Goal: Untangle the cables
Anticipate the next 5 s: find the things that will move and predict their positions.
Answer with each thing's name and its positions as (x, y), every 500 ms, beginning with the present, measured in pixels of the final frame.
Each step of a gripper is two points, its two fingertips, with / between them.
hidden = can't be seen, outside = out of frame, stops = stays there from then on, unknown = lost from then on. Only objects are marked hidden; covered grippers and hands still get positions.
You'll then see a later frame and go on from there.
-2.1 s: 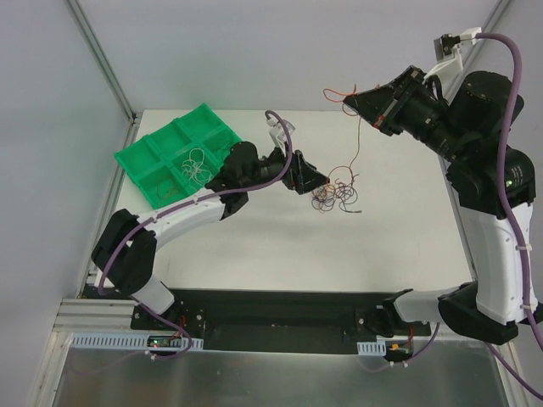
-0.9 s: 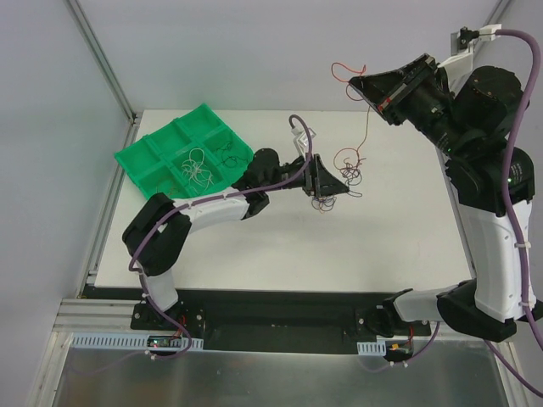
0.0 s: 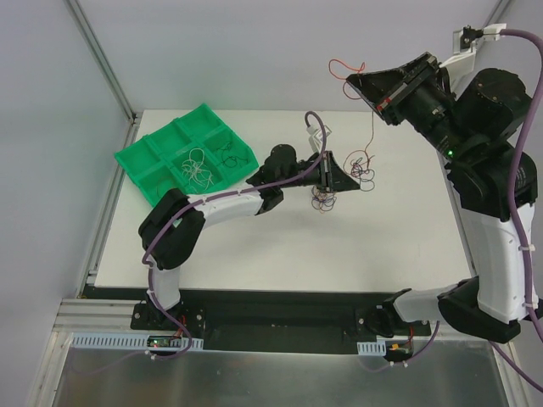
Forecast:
orange cable: (358, 117) (366, 98) (386, 114) (373, 101) (373, 98) (375, 96) (386, 93) (416, 100) (419, 161) (378, 197) (366, 210)
dark blue cable: (362, 173) (350, 160) (395, 195) (358, 166) (361, 164) (353, 174) (338, 189) (331, 203) (289, 211) (246, 199) (230, 170)
robot's left gripper: (360, 185)/(360, 185) (323, 207)/(323, 207) (313, 204)/(322, 207) (338, 171)/(350, 188) (352, 162)/(354, 164) (336, 185)/(336, 186) (304, 227)/(305, 227) (294, 223)/(295, 223) (268, 206)/(269, 206) (225, 173)/(226, 173) (197, 130)/(198, 130)
robot's right gripper: (351, 77)/(351, 77) (373, 59)/(373, 59) (378, 59)/(378, 59) (377, 61)/(377, 61) (374, 59)/(374, 59) (380, 50)/(380, 50) (390, 46)/(390, 46) (443, 22)/(443, 22) (428, 105)/(428, 105) (379, 201)/(379, 201) (354, 221)/(354, 221)

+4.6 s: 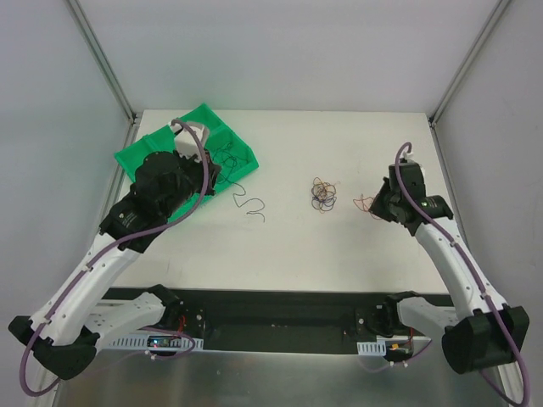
orange cable: (369, 206) (365, 211) (361, 216) (358, 220) (360, 216) (313, 223) (259, 233) (243, 247) (243, 248) (241, 233) (215, 217)
dark blue cable: (242, 193) (226, 162) (211, 131) (198, 109) (200, 127) stops
robot's left gripper: (218, 165)/(219, 165) (189, 117)/(190, 117) (179, 74)/(180, 74) (182, 85)/(183, 85) (194, 120)/(199, 118) (183, 121)/(200, 117) (192, 180)/(211, 179) (218, 231)/(237, 231) (235, 237)/(257, 240) (244, 229)/(244, 230) (175, 158)/(176, 158)
robot's right gripper: (372, 209)/(372, 209) (351, 222)/(351, 222) (352, 228)/(352, 228) (355, 224)/(355, 224) (358, 219)/(358, 219) (338, 211)/(338, 211) (272, 217)/(272, 217) (261, 246)/(272, 245) (307, 237)/(320, 237) (313, 239)/(327, 239) (316, 239)/(329, 239)

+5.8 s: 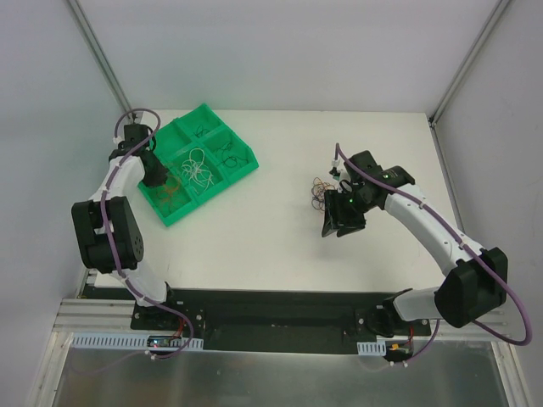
yellow cable: (324, 192) (324, 192) (318, 197) (312, 201) (305, 210) (294, 239) (293, 239) (293, 239) (292, 239) (290, 238) (285, 225)
dark brown cable: (323, 193) (323, 193) (317, 198) (310, 204) (302, 214) (291, 242) (291, 242) (291, 242) (290, 242) (289, 242) (288, 233)
dark purple cable: (323, 198) (323, 198) (316, 202) (308, 207) (300, 217) (290, 247) (290, 247) (290, 247) (289, 247) (289, 247) (295, 240)
robot's left gripper: (162, 182)/(162, 181) (145, 187)/(157, 176) (170, 169)/(190, 157) (223, 204)/(241, 207) (229, 213)/(246, 215) (278, 221)/(294, 222) (287, 227)/(299, 228) (291, 226)/(300, 226) (290, 230)/(298, 231) (290, 232)/(294, 232) (285, 216)/(286, 216)
robot's right gripper: (324, 235)/(337, 235) (323, 235)/(337, 235) (319, 218)/(335, 220) (326, 175)/(339, 182) (308, 226)/(308, 226) (310, 243)/(319, 244) (314, 245)/(322, 248) (302, 245)/(310, 248) (300, 245)/(302, 246) (300, 244)/(300, 244) (312, 242)/(312, 242)

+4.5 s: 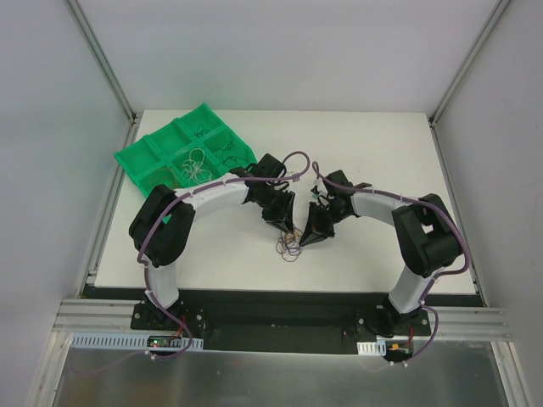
yellow cable: (290, 237) (285, 224) (248, 192) (193, 169) (151, 151) (108, 133) (110, 127) (148, 131) (155, 137) (155, 138) (158, 134)
dark brown cable: (289, 242) (288, 232) (282, 208) (269, 210) (268, 211) (266, 211) (252, 212) (228, 213) (221, 215) (225, 214) (243, 212)
dark purple cable: (289, 247) (295, 239) (322, 223) (336, 226) (341, 228) (346, 230) (321, 229) (272, 225) (257, 223) (255, 223) (268, 222)
robot's left gripper: (290, 231)/(294, 232) (285, 214)/(286, 215) (233, 180)/(233, 181) (167, 151)/(168, 151) (129, 126)/(130, 125) (39, 99)/(41, 99) (55, 102)/(57, 101) (125, 101)/(126, 101) (120, 104)/(121, 104) (117, 100)/(118, 100) (117, 95)/(118, 95)
robot's right gripper: (300, 244)/(300, 244) (314, 240)/(314, 240) (390, 231)/(390, 231) (416, 239)/(416, 239) (419, 231)/(419, 231) (427, 225)/(427, 225) (421, 212)/(421, 212) (316, 188)/(342, 184) (209, 191)/(226, 181) (192, 205)/(203, 202) (273, 210)/(273, 210)

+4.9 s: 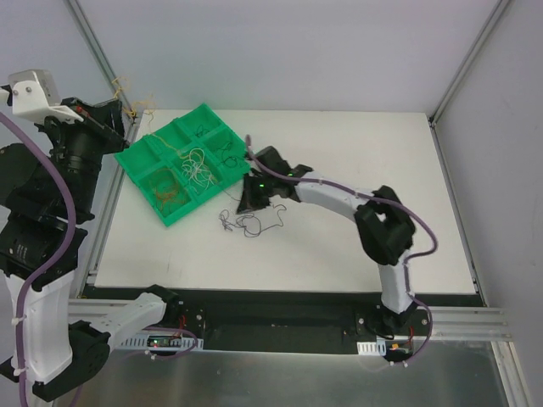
yellow cable: (157, 133) (164, 135) (171, 137) (172, 133) (172, 134) (172, 136) (174, 137) (175, 139) (176, 141) hidden hidden
dark brown cable: (231, 212) (293, 211) (317, 216) (322, 221) (323, 222) (323, 222) (323, 222) (323, 222) (323, 222) (315, 225) (303, 228)
dark purple cable: (255, 222) (317, 220) (337, 226) (342, 232) (343, 233) (343, 232) (343, 232) (342, 230) (341, 229) (333, 227) (322, 223)
robot's left gripper: (118, 98)/(120, 98) (148, 91)/(149, 91) (165, 108)/(166, 107) (156, 108)/(157, 107) (157, 113)/(158, 113) (163, 121)/(163, 120) (165, 127)/(166, 127) (167, 130)/(170, 127) (167, 133)/(175, 123) (177, 124)/(187, 113) (200, 135)/(211, 127)
robot's right gripper: (239, 211)/(239, 211) (343, 217)/(343, 217) (353, 224)/(353, 224) (358, 236)/(358, 236) (361, 233)/(361, 233) (362, 229)/(362, 229) (360, 229)/(360, 229) (358, 223)/(358, 223) (358, 223)/(358, 223) (355, 217)/(355, 217) (321, 201)/(321, 201)

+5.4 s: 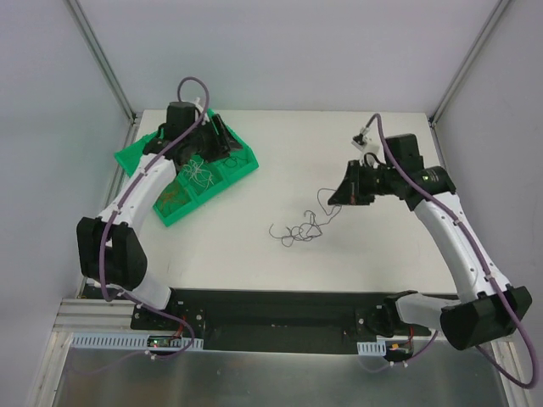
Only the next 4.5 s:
dark brown cable: (294, 231) (298, 237) (301, 237) (289, 225) (247, 212) (193, 227) hidden (160, 114) (152, 126) (144, 144)
dark purple cable: (314, 220) (326, 244) (329, 243) (334, 237) (351, 228) (378, 236) (370, 231) (354, 224) stops
robot's left gripper: (230, 153)/(242, 147) (286, 221)/(299, 223) (273, 236)/(286, 238) (275, 235)/(276, 235) (137, 171)/(139, 171) (99, 179)/(101, 178) (121, 114)/(123, 114) (116, 64)/(118, 64) (94, 62)/(96, 62) (106, 118)/(107, 117)
robot's right gripper: (328, 203)/(328, 203) (342, 238)/(342, 238) (347, 237)/(347, 237) (350, 237)/(350, 237) (417, 230)/(417, 230) (414, 207)/(414, 207) (376, 209)/(376, 209) (368, 224)/(368, 224) stops

